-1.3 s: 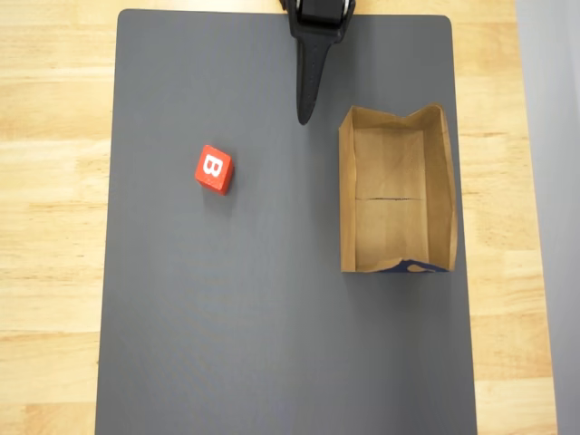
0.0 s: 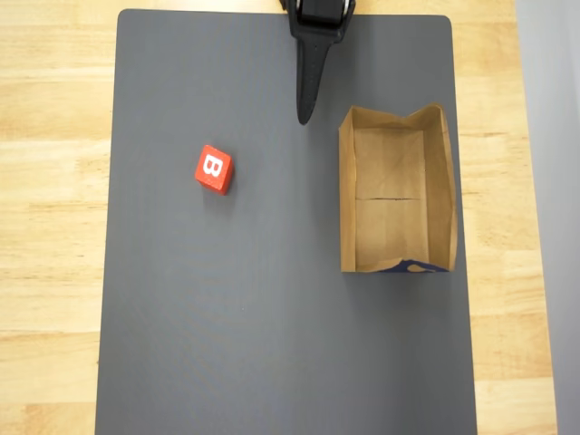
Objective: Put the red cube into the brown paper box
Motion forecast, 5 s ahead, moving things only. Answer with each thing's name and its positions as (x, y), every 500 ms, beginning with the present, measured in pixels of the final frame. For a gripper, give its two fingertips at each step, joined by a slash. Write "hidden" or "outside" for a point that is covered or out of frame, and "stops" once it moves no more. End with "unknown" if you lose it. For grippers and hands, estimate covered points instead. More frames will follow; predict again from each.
black robot gripper: (303, 123)/(303, 120) (303, 123)/(303, 120) (303, 123)/(303, 120) (303, 123)/(303, 120) (303, 123)/(303, 120) (303, 123)/(303, 120) (303, 123)/(303, 120) (303, 123)/(303, 120) (301, 123)/(301, 119) (288, 117)/(288, 114) (256, 154)/(256, 150)

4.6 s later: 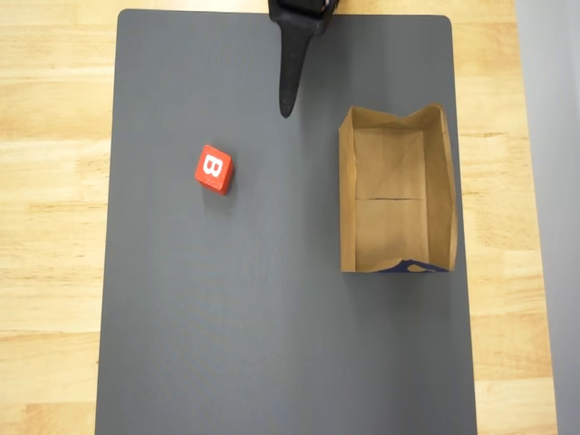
red cube: (214, 169) (214, 169) (214, 169) (214, 169) (213, 171) (208, 177) (220, 179) (302, 165) (361, 156) (372, 154) (362, 153)
black robot gripper: (285, 116)/(285, 113) (248, 164)/(249, 159) (232, 175)/(238, 157) (217, 187)/(226, 155) (202, 197)/(215, 155) (194, 201)/(210, 160) (206, 201)/(220, 162) (297, 182)/(290, 151) (362, 171)/(342, 144) (381, 172)/(357, 145) (390, 176)/(358, 149)

